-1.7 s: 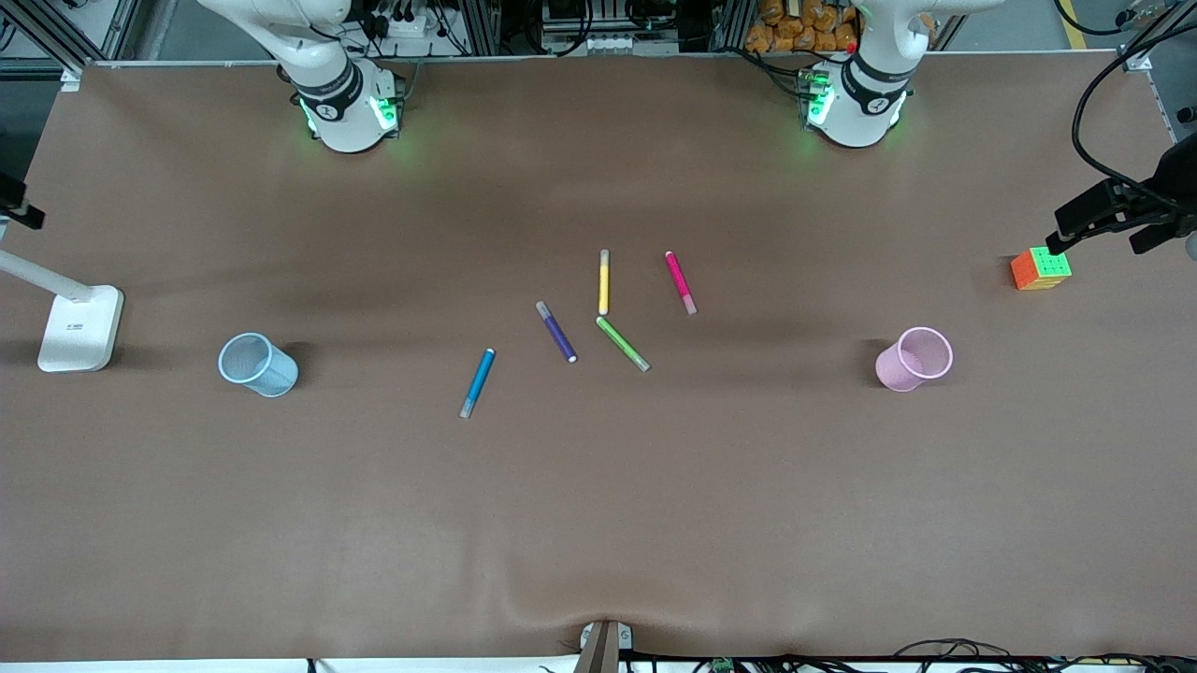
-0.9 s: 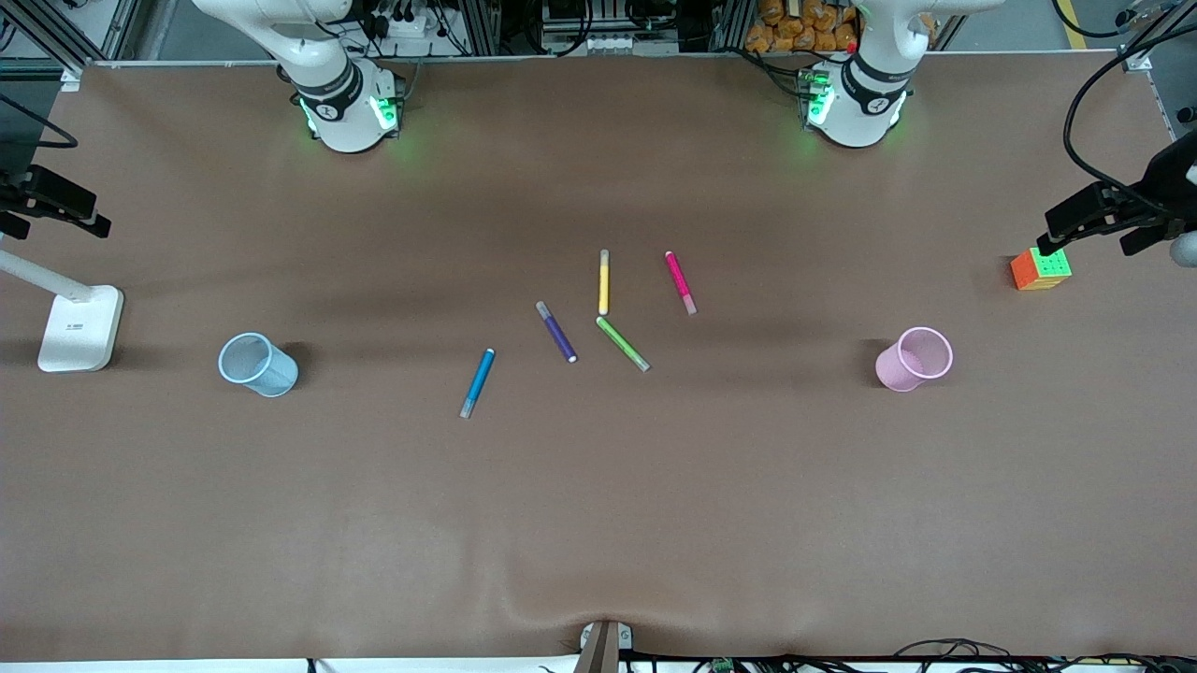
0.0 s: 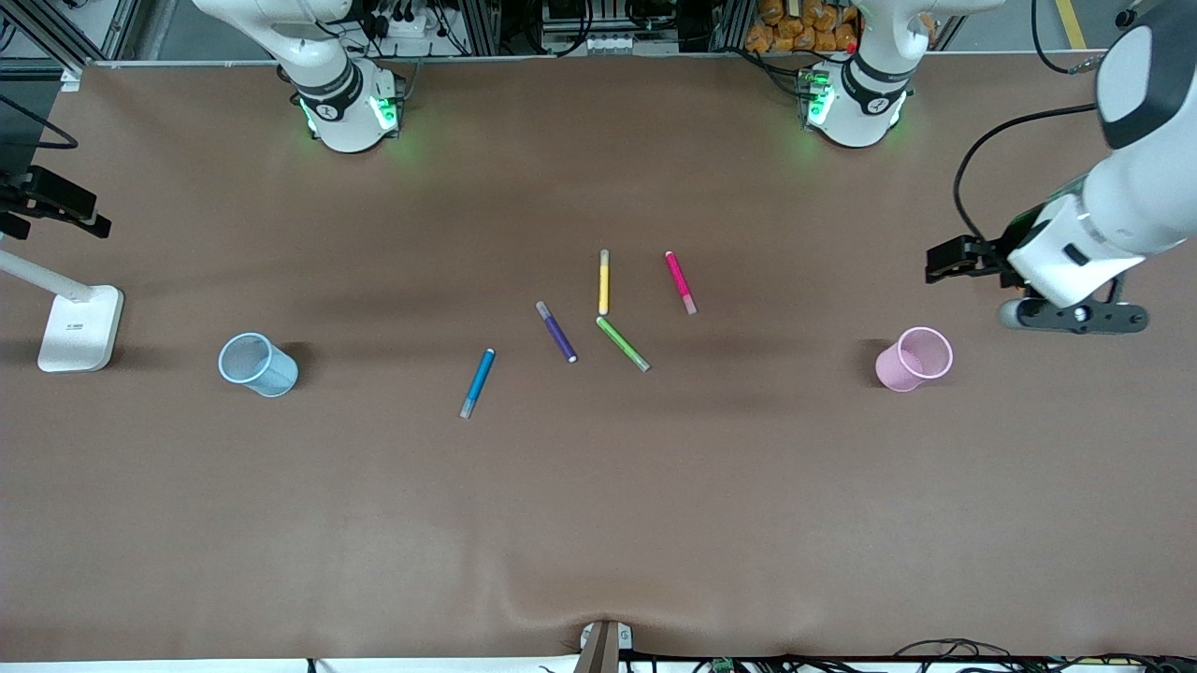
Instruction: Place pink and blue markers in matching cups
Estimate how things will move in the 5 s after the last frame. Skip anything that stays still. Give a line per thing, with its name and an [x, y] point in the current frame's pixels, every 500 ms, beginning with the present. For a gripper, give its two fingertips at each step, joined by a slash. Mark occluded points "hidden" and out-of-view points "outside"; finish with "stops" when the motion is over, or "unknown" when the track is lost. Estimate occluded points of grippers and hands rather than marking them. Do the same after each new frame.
pink marker: [681, 282] [681, 282] [681, 282] [681, 282] hidden hidden hidden [681, 282] [681, 283] [685, 284] [712, 287]
robot's left gripper: [932, 279]/[1001, 282] [884, 293]/[946, 292] [802, 294]/[864, 289] [747, 296]/[805, 285] [706, 287]/[757, 276] [668, 286]/[715, 274] [667, 302]/[705, 291] [674, 306]/[705, 297] [678, 305]/[701, 298] [690, 308]/[697, 305] [718, 312]/[727, 310]
robot's right gripper: [31, 233]/[106, 231] [34, 238]/[109, 239] [35, 239]/[110, 240] [37, 244]/[111, 245] [40, 246]/[114, 247] [48, 249]/[121, 250] [57, 254]/[130, 256] [100, 271]/[170, 271] [209, 343]/[270, 340] [334, 382]/[387, 381] [399, 401]/[450, 403]

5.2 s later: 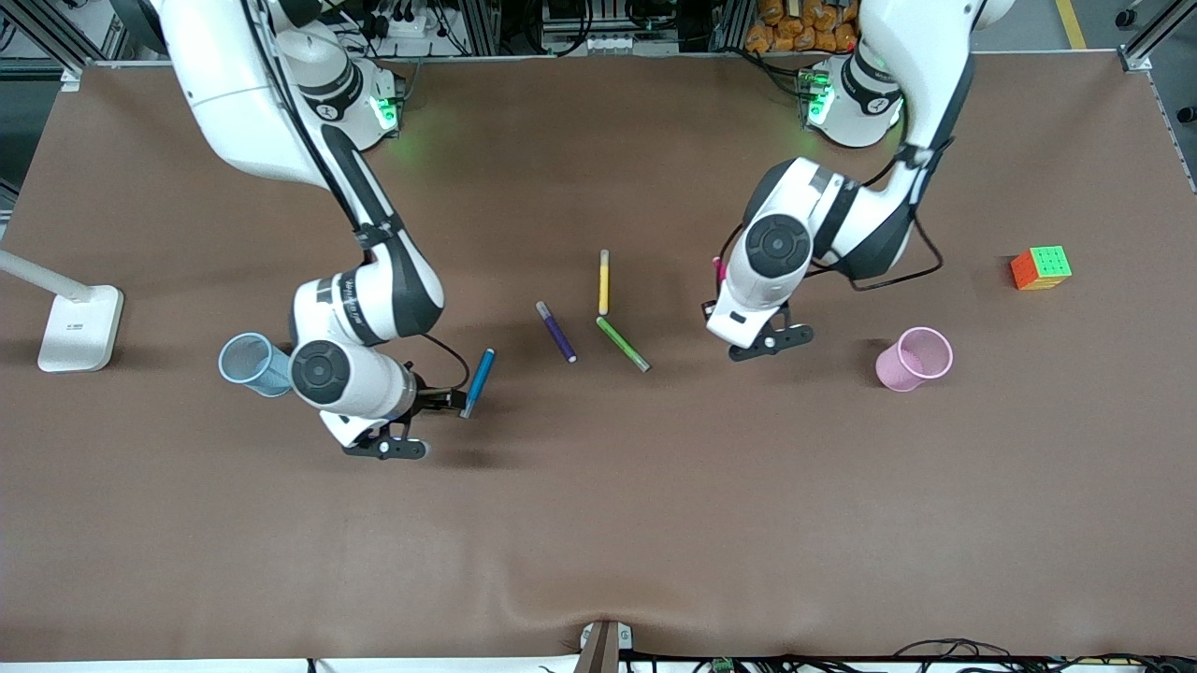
pink marker: [728, 290] [819, 315] hidden hidden [937, 368] [927, 366] stops
blue marker: [477, 383] [477, 383] [477, 383] [471, 383] [452, 388] [393, 399] [327, 382] [256, 357] stops
robot's left gripper: [736, 315]/[745, 312] [832, 345]/[841, 342] [924, 382]/[935, 380] [957, 390]/[968, 388] [947, 384]/[958, 383] [936, 380]/[946, 379] [927, 384]/[959, 380] [925, 393]/[986, 385] [922, 391]/[987, 380] [936, 364]/[1007, 355] [978, 306]/[1056, 301]
robot's right gripper: [406, 402]/[456, 404] [435, 396]/[483, 404] [442, 400]/[489, 409] [456, 407]/[473, 411] [449, 416]/[457, 416] [397, 433]/[406, 430] [333, 412]/[341, 406] [264, 377]/[270, 369] [277, 352]/[280, 342] [251, 347]/[252, 337] [259, 341]/[259, 331]

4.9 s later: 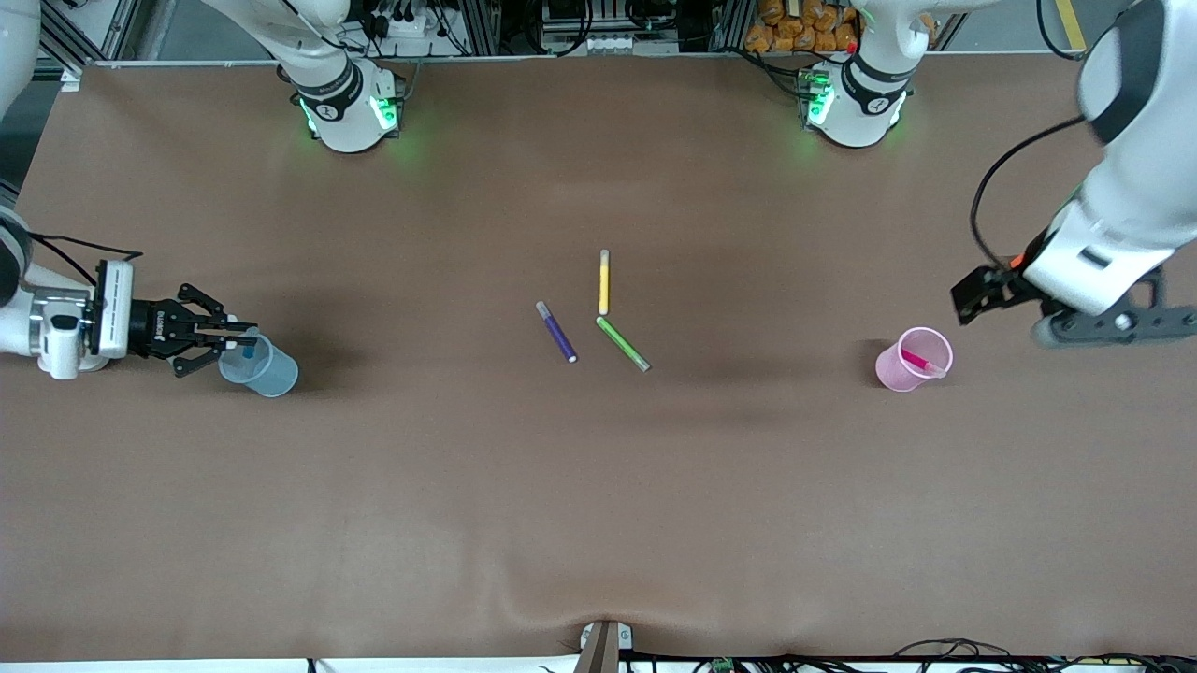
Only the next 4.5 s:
blue marker: [247, 353] [252, 360] [260, 367] stops
robot's left gripper: [966, 321]/[1043, 316] [1021, 243]/[1101, 244] [1031, 219]/[1109, 226] [1026, 219]/[1105, 226] [1023, 219]/[1102, 226] [1025, 219]/[1104, 225] [1026, 219]/[1105, 225] [1036, 220]/[1118, 224] [1035, 220]/[1118, 224] unknown
robot's right gripper: [257, 340]/[258, 330] [252, 343]/[253, 333] [239, 360]/[242, 319] [199, 371]/[209, 311] [135, 352]/[162, 294] [90, 344]/[147, 302] [75, 306]/[141, 286] [63, 258]/[134, 254] [73, 237]/[142, 242] unknown

